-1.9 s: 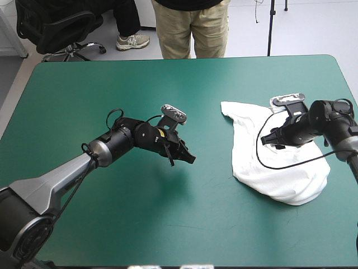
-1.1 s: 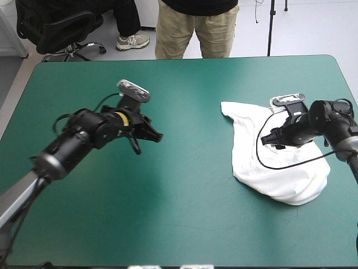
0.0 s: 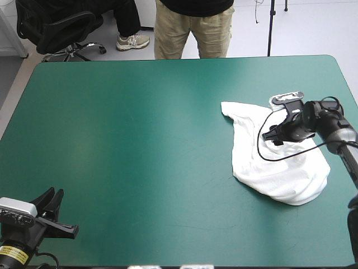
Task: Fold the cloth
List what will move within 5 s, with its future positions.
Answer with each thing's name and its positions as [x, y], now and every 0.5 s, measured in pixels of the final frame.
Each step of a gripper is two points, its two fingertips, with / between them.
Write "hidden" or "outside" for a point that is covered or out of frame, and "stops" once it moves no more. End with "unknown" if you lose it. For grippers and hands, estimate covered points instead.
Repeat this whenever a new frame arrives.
white T-shirt: [278, 154] [275, 153] [246, 151] [224, 156] [202, 162] [180, 166] stops
left gripper: [53, 188]/[62, 190] [53, 188]/[62, 190] [53, 188]/[63, 189] [53, 187]/[63, 189] [54, 186]/[63, 188] [54, 185]/[64, 188] [59, 183]/[84, 184] [89, 169]/[109, 174] [106, 165]/[119, 173] [117, 164]/[122, 169] [120, 164]/[122, 167]
right gripper: [276, 143]/[272, 130] [270, 141]/[269, 137] [227, 142]/[227, 139] [207, 146]/[211, 147] [187, 150]/[195, 156] [168, 154]/[180, 164] [205, 142]/[220, 146] [231, 134]/[253, 126] [239, 140]/[262, 127] [250, 135]/[273, 123] [252, 157]/[245, 138]

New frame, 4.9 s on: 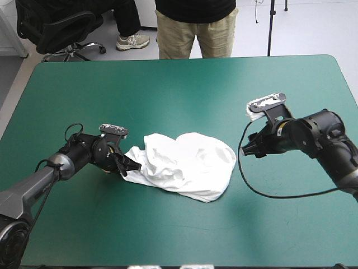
white T-shirt: [180, 166] [180, 166] [181, 164] [182, 161] [189, 120] [171, 94] [173, 135] [182, 160] [188, 159] stops
left gripper: [120, 164]/[122, 167] [120, 164]/[122, 167] [119, 158]/[122, 161] [118, 151]/[121, 154] [93, 82]/[98, 85] [33, 18]/[40, 21] [47, 57]/[53, 60] [90, 84]/[94, 86] [124, 87]/[137, 87] [110, 84]/[129, 87] [93, 112]/[114, 118]
right gripper: [257, 156]/[250, 137] [233, 158]/[228, 143] [231, 150]/[229, 141] [230, 141]/[231, 138] [235, 97]/[238, 94] [261, 57]/[265, 53] [259, 86]/[263, 82] [246, 104]/[248, 101] [237, 100]/[240, 96] [258, 123]/[255, 112] [270, 155]/[265, 140]

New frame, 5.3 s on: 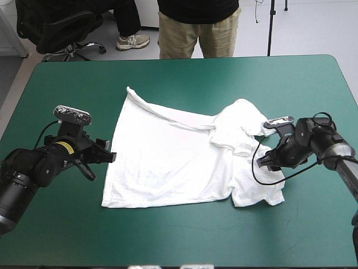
white T-shirt: [187, 157] [187, 157] [233, 152] [248, 152] [255, 152] [258, 152] stops
left gripper: [85, 136]/[108, 142] [81, 137]/[104, 143] [72, 134]/[95, 141] [68, 135]/[91, 142] [65, 138]/[89, 144] [63, 139]/[86, 145] [61, 138]/[85, 144] [75, 132]/[96, 139] [107, 118]/[124, 126] [139, 104]/[149, 114] [164, 105]/[167, 116]
right gripper: [272, 170]/[267, 155] [274, 164]/[272, 160] [333, 144]/[333, 140] [333, 132]/[333, 124] [319, 122]/[318, 108] [258, 151]/[262, 146] [212, 198]/[226, 208] [215, 216]/[226, 222] [220, 216]/[224, 217] [221, 216]/[224, 218] [218, 218]/[221, 220]

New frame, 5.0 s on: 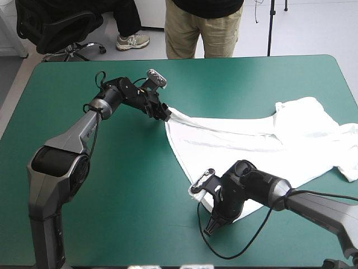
white T-shirt: [258, 154] [258, 155] [257, 151] [239, 123] [219, 127] [199, 130] [188, 124] [193, 100] [188, 37] [185, 96] [185, 126]
left gripper: [164, 105]/[167, 116] [176, 111]/[175, 114] [174, 103]/[173, 106] [153, 59]/[155, 63] [122, 38]/[125, 41] [90, 16]/[96, 19] [83, 3]/[89, 5] [117, 2]/[121, 5] outside [113, 90]/[116, 93] [99, 151]/[101, 155]
right gripper: [218, 218]/[221, 220] [216, 220]/[219, 221] [210, 199]/[212, 201] [221, 139]/[224, 136] [242, 93]/[246, 89] [264, 47]/[269, 43] [271, 13]/[275, 10] [253, 1]/[257, 0] outside [250, 82]/[252, 80] [264, 162]/[266, 158]

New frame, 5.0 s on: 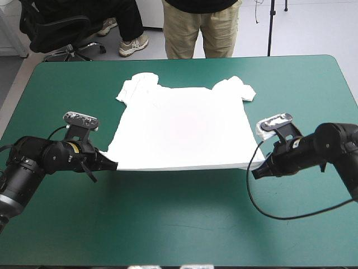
white T-shirt: [185, 127] [185, 156] [184, 164] [183, 168] stops
left gripper: [98, 152]/[101, 156] [94, 195]/[97, 197] [85, 196]/[97, 201] [75, 190]/[96, 197] [75, 199]/[98, 205] [82, 217]/[100, 221] [88, 224]/[99, 229] [91, 226]/[98, 230] [93, 227]/[98, 230] stops
right gripper: [264, 163]/[266, 160] [268, 209]/[270, 206] [265, 205]/[273, 199] [261, 190]/[277, 182] [271, 176]/[291, 168] [289, 162]/[311, 155] [284, 170]/[305, 162] [276, 189]/[292, 178] [264, 210]/[273, 196] [254, 227]/[257, 212] [252, 227]/[251, 222]

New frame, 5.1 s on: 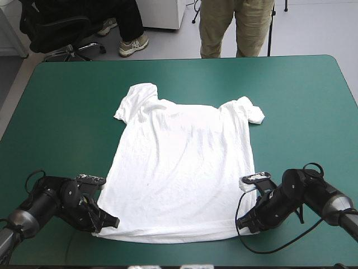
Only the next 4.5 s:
white T-shirt: [182, 170] [176, 118] [186, 59] [178, 67] [177, 73] [178, 25] [178, 45] [181, 87] [183, 114] [186, 141]
left gripper: [96, 226]/[98, 229] [92, 112]/[96, 115] [50, 1]/[56, 4] outside outside outside [102, 51]/[105, 54] [100, 83]/[103, 86] [96, 139]/[100, 143] [93, 196]/[96, 199]
right gripper: [251, 227]/[251, 223] [260, 119]/[263, 115] [298, 7]/[303, 3] outside outside outside [243, 58]/[245, 54] [248, 89]/[250, 86] [256, 144]/[258, 141] [265, 199]/[266, 196]

